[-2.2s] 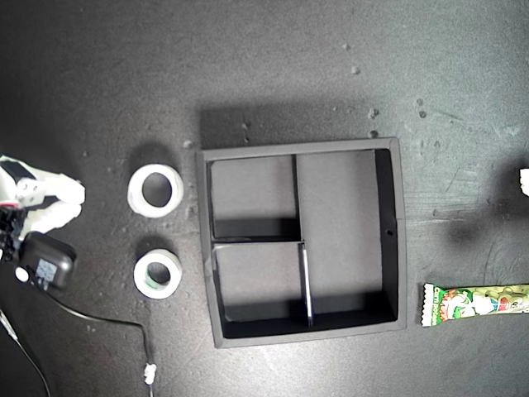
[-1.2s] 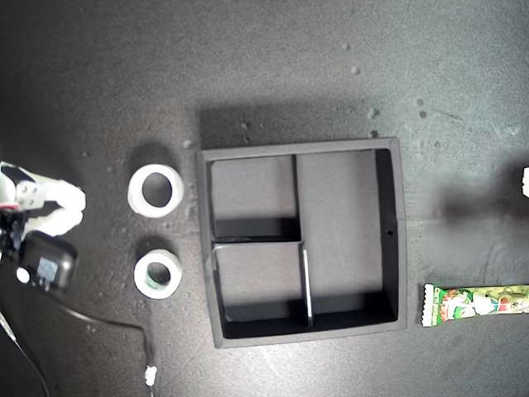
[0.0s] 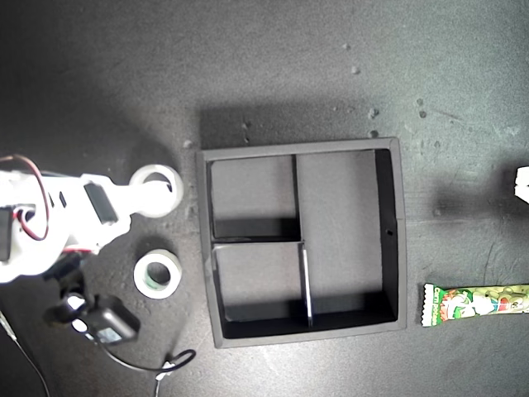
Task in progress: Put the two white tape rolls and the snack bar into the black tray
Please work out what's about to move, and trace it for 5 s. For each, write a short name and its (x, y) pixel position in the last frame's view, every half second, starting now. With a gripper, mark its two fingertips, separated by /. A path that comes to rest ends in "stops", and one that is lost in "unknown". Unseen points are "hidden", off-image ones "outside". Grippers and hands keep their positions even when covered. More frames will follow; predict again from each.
large white tape roll: (155, 190) (155, 190) (199, 207) (242, 225) (261, 211) (256, 200) stops
green snack bar: (503, 300) (503, 300) (503, 300) (503, 300) (503, 300) (503, 300) (503, 301) (501, 305) (499, 309) stops
left gripper: (170, 193)/(137, 203) (167, 188)/(134, 200) (208, 209)/(180, 218) (250, 230)/(227, 237) (264, 212)/(238, 220) (240, 194)/(210, 210) (158, 182)/(133, 226) (158, 224)/(138, 253) (157, 266)/(144, 281) (157, 300)/(148, 303) (157, 301)/(149, 305)
right gripper: (517, 174)/(515, 190) (517, 174)/(515, 190) outside outside (513, 260)/(514, 271) (505, 310)/(520, 331) (499, 295)/(520, 348) (494, 284)/(515, 340) (490, 272)/(509, 333) (488, 264)/(508, 326) (495, 273)/(517, 322)

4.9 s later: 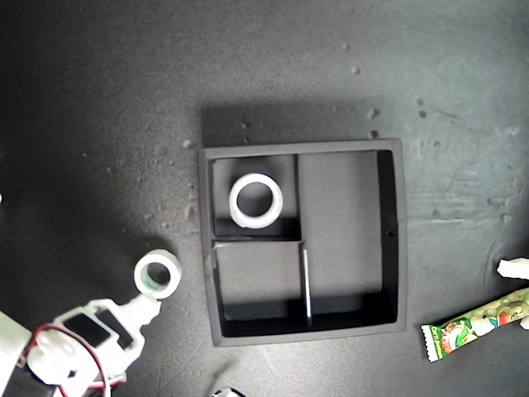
large white tape roll: (256, 200) (256, 200) (256, 200) (256, 200) (256, 200) (256, 200) (261, 200) (272, 200) stops
small white tape roll: (158, 274) (158, 274) (158, 274) (158, 274) (158, 273) (159, 272) (190, 277) (259, 298) (274, 304) (268, 301) (268, 301)
green snack bar: (500, 313) (492, 312) (508, 300) (511, 291) (462, 288) (413, 285) (385, 225) (371, 212) (365, 222) stops
black divided tray: (304, 241) (304, 241) (304, 241) (304, 241) (304, 241) (304, 241) (309, 241) (319, 241) stops
left gripper: (157, 301)/(149, 304) (159, 303)/(150, 306) (160, 307)/(151, 310) (160, 307)/(151, 310) (159, 288)/(146, 299) (159, 270)/(141, 287) (188, 276)/(174, 291) (258, 294)/(240, 307) (276, 299)/(254, 309) (253, 286)/(228, 296) (148, 237)/(135, 251)
right gripper: (498, 268)/(522, 323) (483, 295)/(497, 321) (494, 288)/(502, 314) (492, 283)/(497, 308) (436, 287)/(451, 306) (379, 291)/(405, 304) (349, 222)/(380, 239) (344, 203)/(382, 225) (416, 258)/(429, 269) (444, 254)/(446, 274) outside

